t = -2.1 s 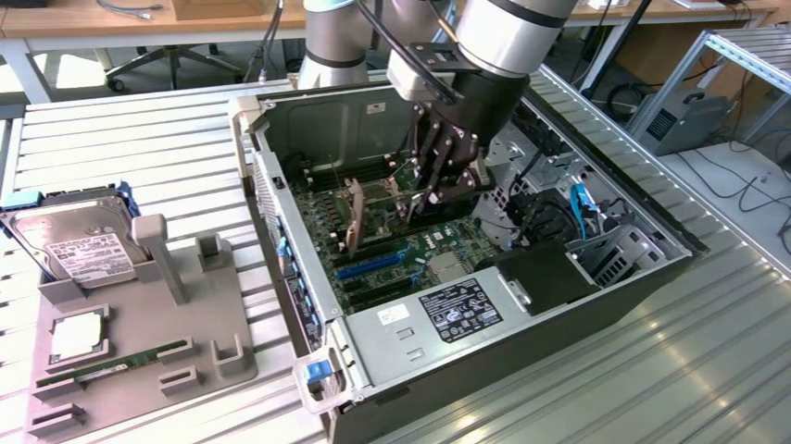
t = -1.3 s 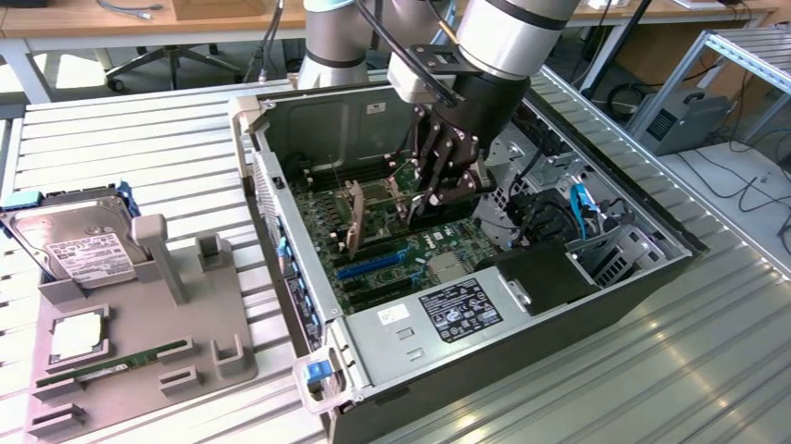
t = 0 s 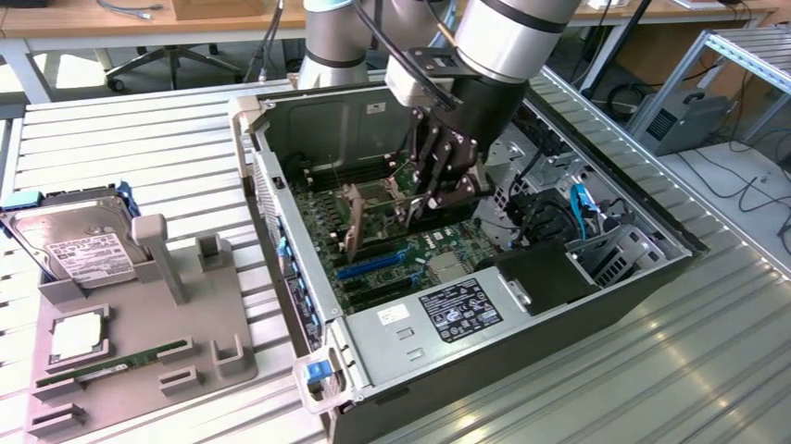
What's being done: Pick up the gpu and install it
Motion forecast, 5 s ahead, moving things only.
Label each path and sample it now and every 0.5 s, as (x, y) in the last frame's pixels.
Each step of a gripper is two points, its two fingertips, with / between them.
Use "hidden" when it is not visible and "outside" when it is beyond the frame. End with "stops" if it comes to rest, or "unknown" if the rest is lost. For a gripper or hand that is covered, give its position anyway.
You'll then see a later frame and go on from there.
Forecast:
graphics card: (413, 220) (412, 222) (412, 224) (412, 225) (412, 226) (412, 226) (413, 230) (412, 238) stops
gripper: (418, 202)/(424, 213) (416, 203)/(422, 214) (415, 205)/(422, 216) (415, 206)/(421, 217) (414, 207)/(421, 218) (414, 208)/(421, 219) (415, 209)/(421, 220) (417, 222)/(423, 234) stops

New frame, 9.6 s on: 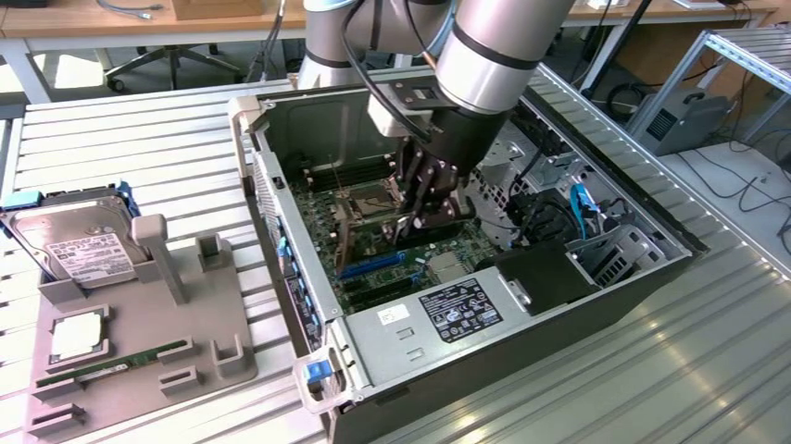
graphics card: (399, 238) (397, 240) (395, 241) (394, 239) (392, 237) (389, 237) (386, 238) (383, 240) (379, 242) (374, 244) (371, 248)
gripper: (405, 220)/(411, 231) (403, 221)/(409, 232) (401, 222)/(406, 232) (400, 222)/(406, 232) (398, 219)/(404, 229) (397, 218)/(402, 228) (396, 218)/(401, 229) (395, 219)/(400, 229) (386, 222)/(392, 232) (381, 227)/(386, 237) (372, 233)/(376, 243)

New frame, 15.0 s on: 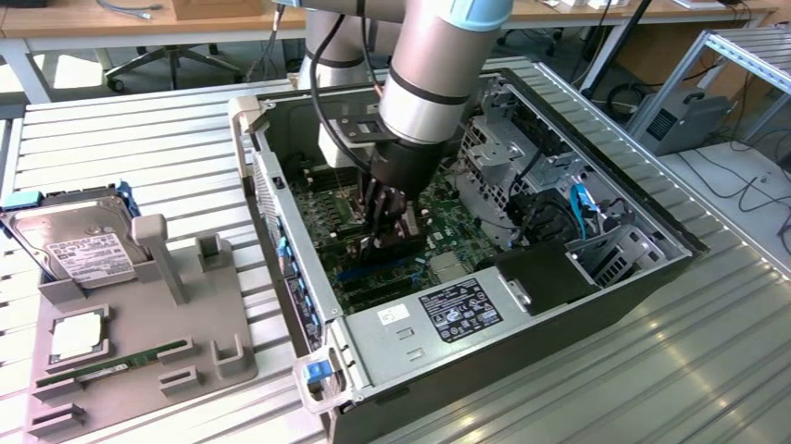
gripper: (367, 242)/(372, 252) (367, 242)/(372, 252) (367, 243)/(372, 253) (367, 243)/(372, 253) (367, 243)/(372, 253) (365, 239)/(374, 257) (365, 238)/(374, 257) (366, 234)/(375, 253) (366, 226)/(376, 245) (366, 221)/(375, 239) (371, 220)/(377, 231)

